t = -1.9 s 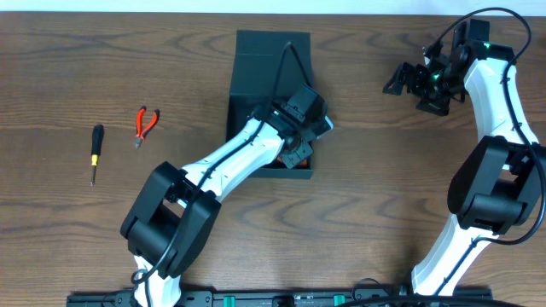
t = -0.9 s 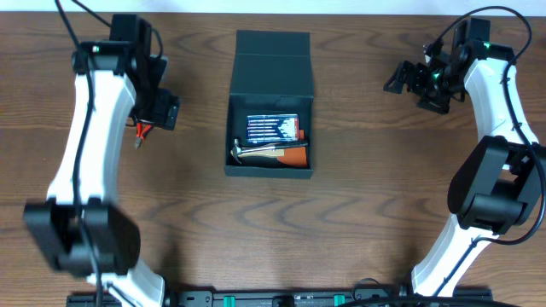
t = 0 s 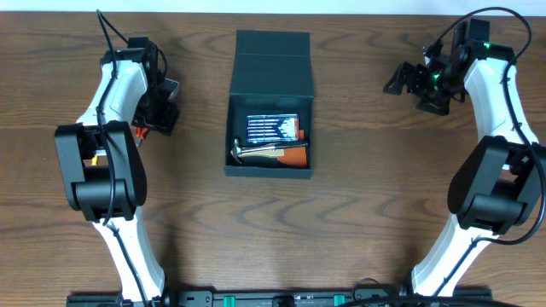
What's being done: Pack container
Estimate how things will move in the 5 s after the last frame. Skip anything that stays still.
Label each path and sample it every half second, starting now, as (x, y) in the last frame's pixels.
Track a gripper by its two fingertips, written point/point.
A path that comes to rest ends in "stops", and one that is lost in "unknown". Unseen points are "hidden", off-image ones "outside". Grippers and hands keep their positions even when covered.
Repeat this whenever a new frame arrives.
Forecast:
red-handled pliers: (146, 125) (146, 125) (146, 125) (147, 127) (148, 133) (160, 126) (196, 113) hidden (258, 138) stops
robot's left gripper: (144, 126)/(168, 133) (149, 117)/(172, 125) (148, 127)/(169, 134) (158, 130)/(162, 131) (160, 134)/(160, 134) (160, 117)/(161, 117) (244, 123)/(244, 124) (262, 142)/(262, 143) (256, 114)/(262, 146) (163, 86)/(183, 101) (74, 136)/(116, 139)

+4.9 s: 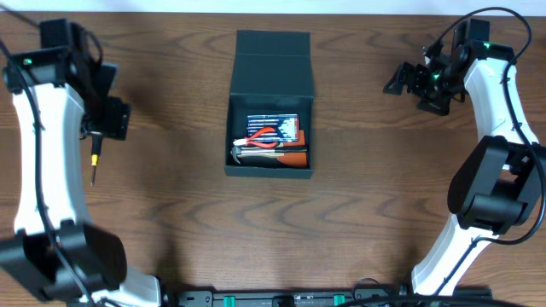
black and yellow screwdriver: (96, 153) (96, 153) (96, 153) (96, 153) (102, 155) (118, 149) hidden hidden hidden (263, 108) (263, 108)
robot's left gripper: (78, 130)/(119, 135) (88, 150)/(128, 150) (93, 144)/(129, 145) (91, 148)/(123, 150) (102, 149)/(114, 151) (123, 148)/(124, 148) (145, 110)/(147, 111) (259, 131)/(259, 132) (274, 116)/(273, 121) (258, 85)/(270, 123) (169, 55)/(209, 87)

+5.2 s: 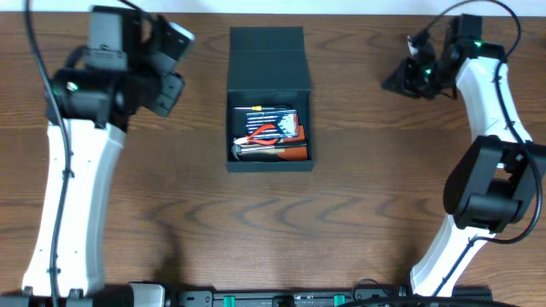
dark box with hinged lid: (269, 101) (269, 101) (269, 101) (268, 99) (265, 92) (264, 87) (269, 106) (273, 124) (277, 137) (275, 130) (275, 130)
robot's left gripper: (161, 77)/(167, 81) (177, 71)/(177, 70) (195, 90)/(195, 90) (221, 89)/(221, 89) (224, 86)/(225, 86) (222, 69)/(222, 68) (224, 61)/(224, 61) (214, 63)/(214, 63) (178, 73)/(179, 73) (198, 98)/(199, 98) (232, 124)/(233, 124)
robot's right gripper: (380, 81)/(381, 81) (332, 40)/(332, 40) (316, 72)/(316, 72) (302, 76)/(302, 76) (297, 52)/(297, 52) (296, 44)/(296, 44) (298, 24)/(298, 24) (303, 24)/(303, 24) (300, 85)/(300, 85) (314, 87)/(314, 87) (311, 109)/(311, 109)

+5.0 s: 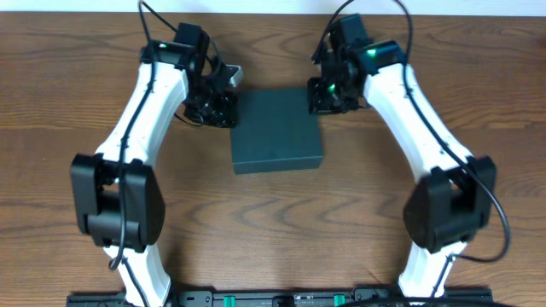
robot's left gripper: (232, 124)/(233, 124) (235, 129)/(236, 129) (206, 104)/(209, 105) (114, 82)/(172, 97) (98, 95)/(159, 109) (97, 95)/(159, 109) (97, 95)/(159, 110) (98, 95)/(159, 109) (98, 95)/(159, 109) (98, 95)/(159, 109) (92, 106)/(155, 120)
robot's right gripper: (311, 109)/(311, 109) (301, 125)/(301, 125) (316, 89)/(316, 89) (368, 86)/(378, 83) (373, 115)/(432, 94) (373, 118)/(432, 97) (429, 141)/(492, 142) (397, 190)/(443, 197) (392, 194)/(437, 201) stops

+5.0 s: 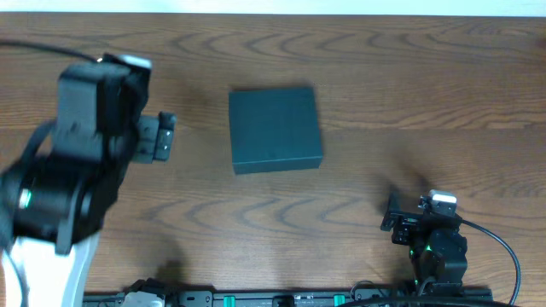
robot's left gripper: (92, 106)/(155, 120) (92, 152)/(148, 144) (110, 191)/(156, 180) stops

